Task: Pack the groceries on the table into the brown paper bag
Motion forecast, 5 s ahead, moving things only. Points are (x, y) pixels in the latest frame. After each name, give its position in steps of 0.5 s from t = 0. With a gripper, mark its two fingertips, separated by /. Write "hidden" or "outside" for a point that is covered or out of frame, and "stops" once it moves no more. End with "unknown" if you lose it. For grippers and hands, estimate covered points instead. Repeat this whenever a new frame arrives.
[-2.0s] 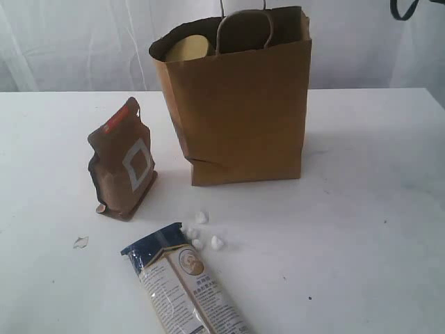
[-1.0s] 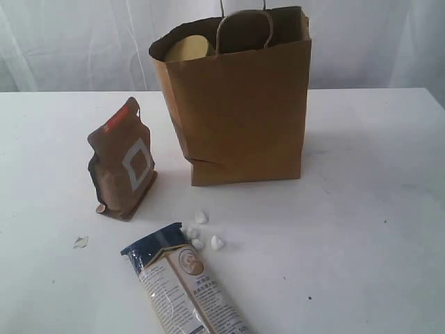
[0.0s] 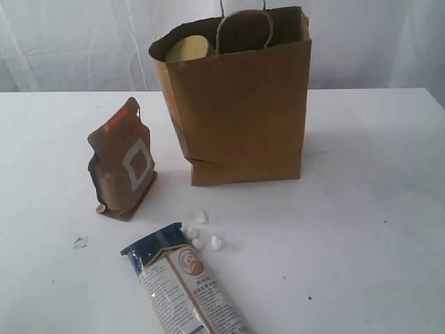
brown pouch with white square and orange label: (122, 160) (122, 160) (122, 160) (122, 160) (122, 160) (122, 160) (127, 158) (128, 141) (102, 52) (109, 10) hidden
robot's left gripper: outside outside outside outside (50, 80)/(80, 89) (92, 79)/(132, 100) (120, 102)/(134, 109) (114, 76)/(118, 77) outside outside outside

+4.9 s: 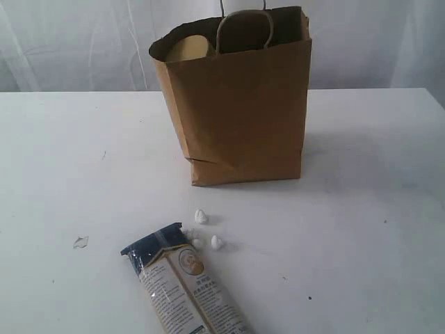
brown pouch with white square and orange label: hidden hidden hidden (264, 3) hidden (235, 5) (237, 11) (275, 31) (297, 49) (295, 53) (295, 53)

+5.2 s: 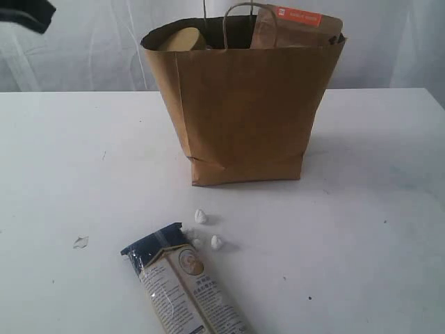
robot's right gripper: outside outside outside (417, 168)/(417, 168) (312, 220)/(312, 220) (200, 238)/(200, 238) (167, 303)/(215, 246) (120, 305)/(176, 254) (133, 302)/(179, 244) (147, 284)/(197, 237) (145, 284)/(197, 239)

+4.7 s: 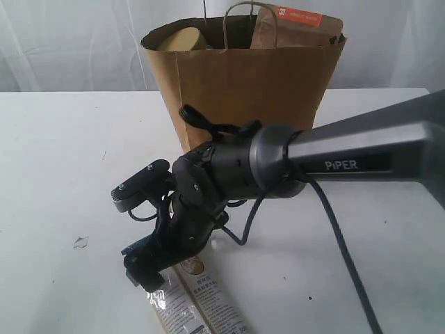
spaghetti packet with dark blue ends: (189, 288) (191, 288) (196, 255) (202, 223) (197, 151) (186, 53) (183, 7) (227, 9) (254, 13) (257, 18) (251, 27)
robot's right gripper: (147, 280)/(197, 233) (145, 290)/(197, 249) (167, 269)/(190, 248) (161, 188)/(185, 167) (152, 110)/(180, 91) outside outside outside outside outside outside

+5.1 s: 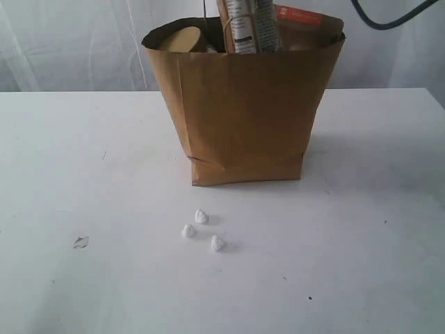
spaghetti packet with dark blue ends: (250, 29) (245, 53) (242, 71) (240, 83) (236, 96) stops
robot's right gripper: outside (224, 22)/(246, 11) (233, 53)/(254, 42) (230, 63)/(259, 48) (226, 31)/(263, 15) outside (265, 6)/(278, 0) (238, 41)/(242, 26) (197, 93)/(203, 82) (224, 199)/(226, 197) (254, 205)/(254, 205)

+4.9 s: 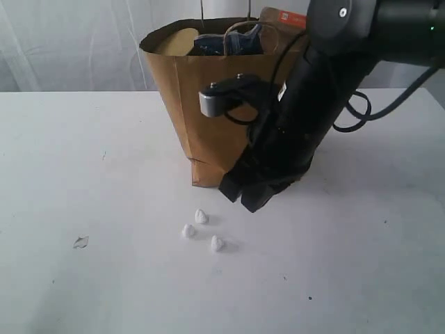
small white garlic-like piece: (217, 243) (217, 243) (217, 243) (217, 243) (219, 248) (207, 236) hidden hidden hidden hidden (242, 219)
robot's right gripper: (249, 205)/(250, 204) (238, 226)/(243, 221) (209, 238)/(225, 222) (207, 242)/(218, 228) (214, 245)/(217, 241) (206, 234)/(207, 233) (175, 140)/(176, 139) (176, 30)/(178, 29) outside (251, 4)/outside (238, 30)/(264, 21)

